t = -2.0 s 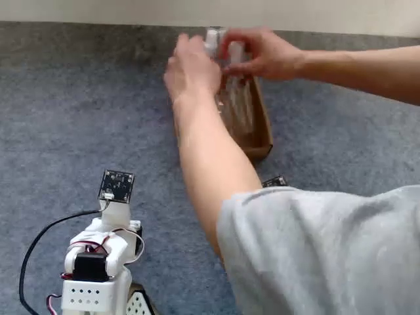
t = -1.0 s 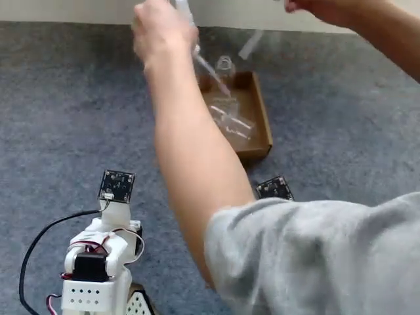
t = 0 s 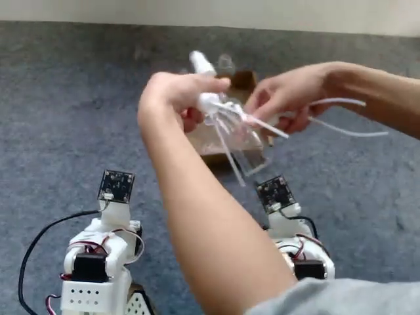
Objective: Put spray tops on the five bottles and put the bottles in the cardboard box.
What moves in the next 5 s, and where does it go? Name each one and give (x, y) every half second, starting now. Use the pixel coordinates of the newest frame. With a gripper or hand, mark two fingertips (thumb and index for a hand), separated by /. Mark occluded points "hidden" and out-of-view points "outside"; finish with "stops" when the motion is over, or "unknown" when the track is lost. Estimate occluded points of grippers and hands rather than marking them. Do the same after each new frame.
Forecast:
clear plastic bottle: (189, 110) (189, 110) (189, 110) (189, 110) (189, 110) (189, 110) (188, 110) (180, 117) (169, 128) hidden (180, 219)
clear plastic bottle: (215, 133) (215, 133) (215, 133) (215, 133) (215, 133) hidden hidden hidden hidden (207, 196) (207, 196)
clear plastic bottle: (244, 140) (224, 170) (210, 190) hidden (234, 193) hidden hidden hidden (234, 193) stops
clear plastic bottle: (229, 121) (229, 121) (229, 121) (229, 121) (229, 121) (230, 119) (234, 111) (264, 100) (296, 125) (277, 166) (278, 168)
clear plastic bottle: (224, 84) (224, 84) (224, 84) (224, 84) (224, 84) (221, 83) (222, 83) (262, 83) (308, 113) (298, 171) (301, 186)
white spray top with tube: (218, 89) hidden (142, 157) stops
white spray top with tube: (222, 135) (170, 158) (150, 173) stops
white spray top with tube: (234, 113) hidden hidden (139, 196) (139, 198) (136, 201) stops
white spray top with tube: (308, 112) (274, 152) (248, 184) (292, 173) (176, 125) (142, 166) (128, 183) stops
white spray top with tube: (322, 125) (281, 155) (260, 190) (316, 180) (194, 121) (160, 181) (146, 205) stops
hand on the left: (229, 83)/(199, 110) (179, 137)/(157, 147) (136, 151)/(108, 134) (231, 190)/(209, 176) (196, 102)/(148, 101) (221, 103)/(167, 84) (235, 107)/(180, 75) (223, 117)/(170, 84) (214, 146)/(165, 117) (227, 167)/(176, 150) (234, 167)/(190, 147)
hand on the right: (249, 122)/(245, 110) (241, 160)/(235, 145) (244, 188)/(241, 169) (304, 178)/(286, 152) (207, 119)/(185, 70) (223, 122)/(199, 52) (230, 119)/(204, 53) (258, 114)/(245, 59) (305, 125)/(305, 86) (305, 162)/(313, 147) (301, 173)/(316, 157)

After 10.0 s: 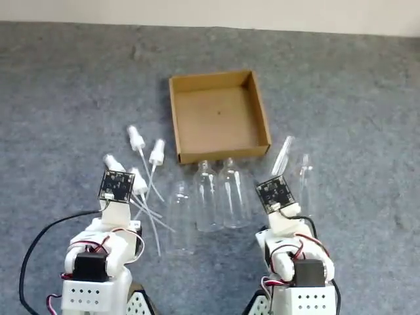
clear plastic bottle: (306, 186) (306, 186) (306, 186) (306, 186) hidden hidden hidden (341, 198) (341, 195) stops
left gripper: (113, 238)/(121, 238) (113, 238)/(121, 238) (113, 238)/(121, 238) (113, 238)/(121, 238) (113, 238)/(121, 238) (113, 238)/(121, 238) (113, 238)/(121, 238) (84, 237)/(92, 236) (66, 219)/(75, 219) (85, 190)/(104, 188) (95, 191)/(119, 185)
right gripper: (278, 235)/(285, 232) (278, 235)/(285, 232) (278, 235)/(285, 232) (266, 218)/(287, 213) (281, 207)/(307, 204) (286, 204)/(314, 201) (289, 204)/(319, 201) (317, 208)/(346, 208) (327, 205)/(354, 205) stops

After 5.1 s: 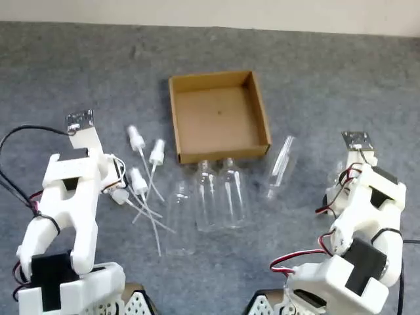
clear plastic bottle: (340, 193) (340, 193) (340, 192) (340, 191) (340, 190) (338, 184) hidden hidden hidden (228, 180) (284, 182)
white spray top with tube: (136, 205) (117, 200) hidden hidden hidden (100, 180) (99, 175) (99, 166) (98, 157) (67, 83) (72, 75)
white spray top with tube: (128, 182) (126, 179) (124, 178) (121, 180) (119, 182) stops
left gripper: (96, 192)/(121, 186) (99, 182)/(116, 180) (95, 174)/(108, 173) (85, 167)/(98, 167) (76, 159)/(88, 161) (86, 159)/(97, 161) (93, 155)/(104, 157) (90, 146)/(101, 147) (87, 136)/(98, 138) (56, 110)/(69, 108) (47, 114)/(58, 113)
right gripper: (326, 203)/(354, 203) (326, 203)/(354, 203) (326, 203)/(354, 202) (327, 202)/(354, 202) (327, 202)/(354, 201) (325, 191)/(351, 190) (309, 175)/(335, 172) (284, 160)/(311, 154) (260, 146)/(286, 136) (216, 187)/(241, 173) (271, 187)/(298, 180)

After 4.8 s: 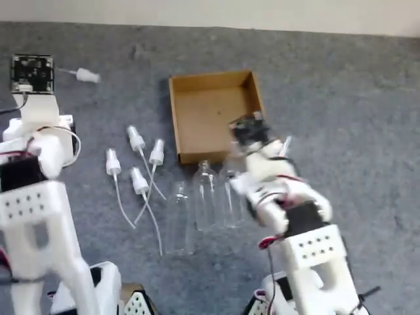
clear plastic bottle: (253, 180) (331, 184) (328, 193) (326, 198) stops
white spray top with tube: (72, 73) (71, 76) (71, 76) (74, 85) (83, 108) (92, 131) (98, 145) stops
left gripper: (51, 123)/(61, 123) (41, 100)/(54, 98) (62, 92)/(77, 84) (73, 91)/(91, 83) (71, 101)/(90, 98) (69, 111)/(89, 114) (75, 119)/(96, 127) (90, 124)/(113, 133) (67, 103)/(99, 108) (35, 98)/(54, 101) (31, 102)/(47, 105)
right gripper: (241, 188)/(266, 177) (317, 186)/(345, 184) (315, 194)/(342, 193) (313, 199)/(340, 198) stops

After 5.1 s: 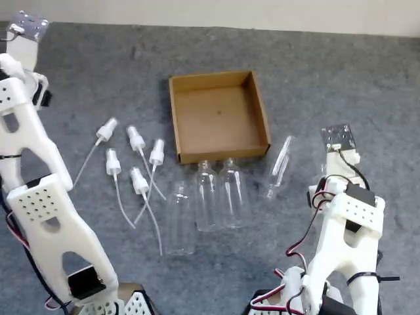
clear plastic bottle: (326, 198) (326, 200) (325, 201) (325, 202) (325, 204) (326, 206) (326, 207) (331, 206) (340, 205) (345, 201) (344, 193)
white spray top with tube: (98, 145) (98, 145) (101, 147) hidden hidden hidden hidden hidden hidden (113, 198) (119, 202)
left gripper: (31, 102)/(47, 106) (78, 117)/(104, 127) (100, 130)/(125, 141) (94, 137)/(110, 144) (67, 168)/(79, 173) (39, 209)/(52, 214) (45, 212)/(58, 218) (57, 204)/(70, 209) (73, 187)/(85, 191) (104, 182)/(116, 185) (119, 185)/(131, 189)
right gripper: (312, 200)/(339, 198) (312, 202)/(339, 198) (312, 204)/(339, 200) (311, 206)/(338, 202) (311, 207)/(338, 204) (312, 208)/(339, 205) (311, 210)/(338, 206) (317, 209)/(344, 206) (326, 207)/(353, 205) (331, 204)/(358, 204) (330, 197)/(357, 196)

